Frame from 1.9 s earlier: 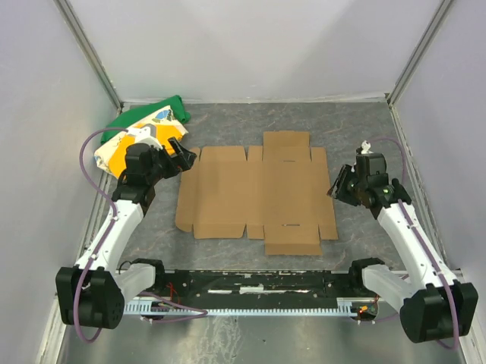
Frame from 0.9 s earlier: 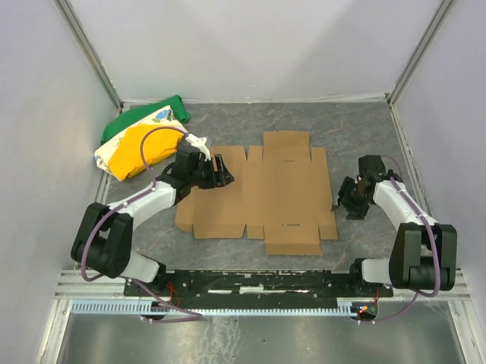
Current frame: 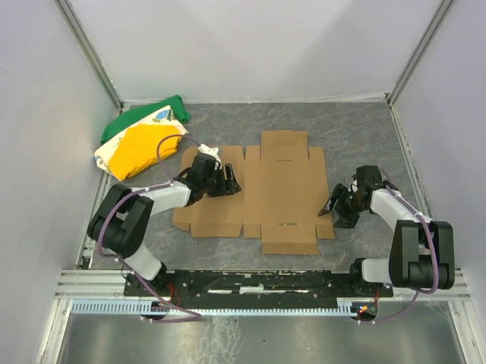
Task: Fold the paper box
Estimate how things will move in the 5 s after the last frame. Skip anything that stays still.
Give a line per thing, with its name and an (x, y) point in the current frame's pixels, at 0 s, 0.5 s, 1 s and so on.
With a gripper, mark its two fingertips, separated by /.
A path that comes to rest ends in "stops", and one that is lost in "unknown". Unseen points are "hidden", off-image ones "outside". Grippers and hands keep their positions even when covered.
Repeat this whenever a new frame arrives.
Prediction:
brown cardboard box blank: (257, 193) (254, 188) (251, 184) (252, 180) (262, 179) (266, 179) (264, 182) (260, 186) (278, 180) (274, 192) (265, 207)
robot's left gripper: (224, 191)/(240, 189) (226, 188)/(241, 185) (228, 185)/(243, 183) (233, 184)/(248, 182) (241, 184)/(254, 181) (243, 184)/(256, 181) (242, 187)/(255, 184) (236, 194)/(249, 191) (236, 204)/(249, 200) (222, 183)/(236, 180) (215, 182)/(231, 179)
robot's right gripper: (319, 214)/(333, 225) (318, 208)/(329, 217) (315, 205)/(324, 211) (304, 198)/(314, 202) (321, 176)/(336, 180) (325, 179)/(342, 184) (323, 182)/(336, 186) (319, 184)/(319, 184) (326, 158)/(326, 158) (314, 168)/(314, 168) (299, 183)/(299, 183)

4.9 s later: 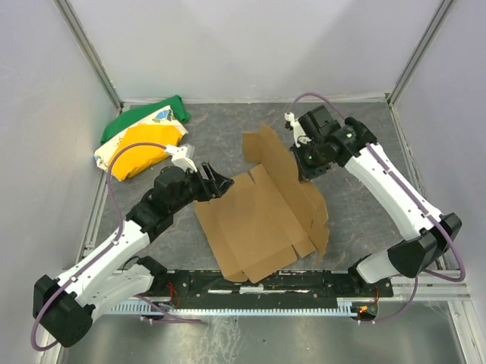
brown cardboard box blank: (267, 206) (262, 209) (258, 212) (258, 212) (258, 212) (253, 215) (254, 213) (266, 203) (266, 209) stops
robot's left gripper: (216, 183)/(232, 180) (208, 175)/(227, 170) (205, 158)/(220, 146) (217, 126)/(229, 114) (232, 119)/(239, 113) (240, 116)/(248, 111) (240, 120)/(250, 117) (240, 127)/(250, 123) (244, 126)/(253, 122) (253, 138)/(260, 133) (255, 138)/(265, 130)
robot's right gripper: (301, 179)/(301, 179) (290, 188)/(290, 188) (290, 188)/(290, 188) (293, 186)/(293, 186) (294, 185)/(294, 185) (304, 184)/(304, 184) (308, 185)/(308, 185) (310, 174)/(310, 174) (305, 177)/(305, 177) stops

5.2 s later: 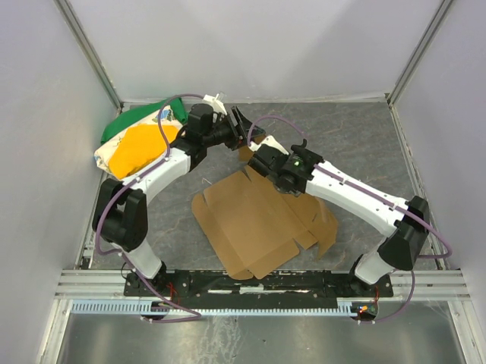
robot's left gripper: (254, 140)/(265, 132) (252, 145)/(263, 137) (251, 130)/(262, 122) (255, 139)/(264, 133) (256, 145)/(263, 139) (259, 148)/(265, 140) (261, 151)/(263, 140) (261, 154)/(262, 142) (235, 129)/(243, 120) (234, 134)/(244, 127) (239, 142)/(249, 136)

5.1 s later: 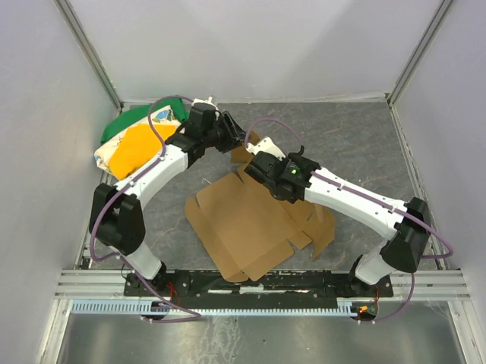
brown cardboard box blank: (260, 212) (255, 215) (239, 221) (253, 203) (264, 197) (264, 198) (264, 202) (271, 209) (271, 204) stops
robot's left gripper: (241, 143)/(251, 138) (251, 158)/(259, 153) (250, 153)/(260, 147) (242, 140)/(252, 133) (261, 146)/(265, 139) (269, 149)/(273, 142) (279, 150)/(279, 150) (281, 156)/(281, 156) (277, 160)/(277, 160) stops
robot's right gripper: (295, 179)/(295, 179) (294, 179)/(294, 179) (287, 186)/(287, 186) (302, 175)/(302, 175) (305, 171)/(305, 171) (304, 172)/(304, 172) (298, 178)/(304, 174) (309, 183)/(309, 183) (317, 199)/(337, 195) (330, 200)/(330, 200) (336, 215)/(336, 215)

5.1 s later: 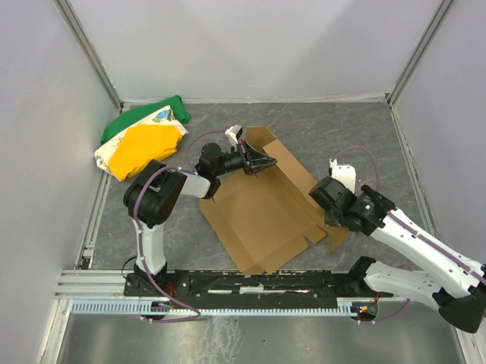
robot's left gripper: (276, 161)/(276, 161) (274, 159)/(274, 159) (274, 159)/(274, 159) (278, 156)/(278, 156) (277, 158)/(277, 158) (277, 158)/(277, 158) (269, 155)/(269, 155) (253, 157)/(253, 157) stops
robot's right gripper: (333, 216)/(333, 216) (318, 211)/(318, 211) (314, 210)/(314, 210) (319, 221)/(319, 221) (319, 240)/(319, 240) (321, 235)/(321, 235) (332, 223)/(333, 223) (322, 215)/(325, 215) (311, 226)/(324, 231) (309, 215)/(320, 222) (310, 213)/(322, 220)

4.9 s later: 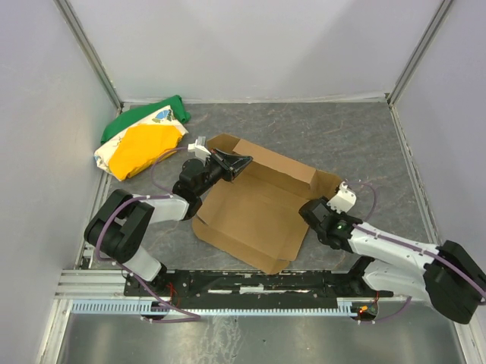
robot's left gripper: (252, 158)/(252, 158) (252, 158)/(252, 158) (251, 157)/(251, 157) (250, 158)/(250, 158) (246, 156)/(246, 156) (260, 153)/(260, 153) (263, 160)/(263, 160) (265, 158)/(265, 158) (266, 154)/(266, 154) (266, 154)/(266, 153) (253, 145)/(256, 139)
robot's right gripper: (311, 213)/(323, 220) (306, 210)/(316, 215) (303, 204)/(312, 207) (290, 200)/(299, 203) (286, 196)/(295, 199) (295, 182)/(308, 183) (304, 188)/(324, 184) (291, 189)/(317, 180) (284, 188)/(310, 178) (284, 188)/(305, 180) (288, 186)/(306, 179)

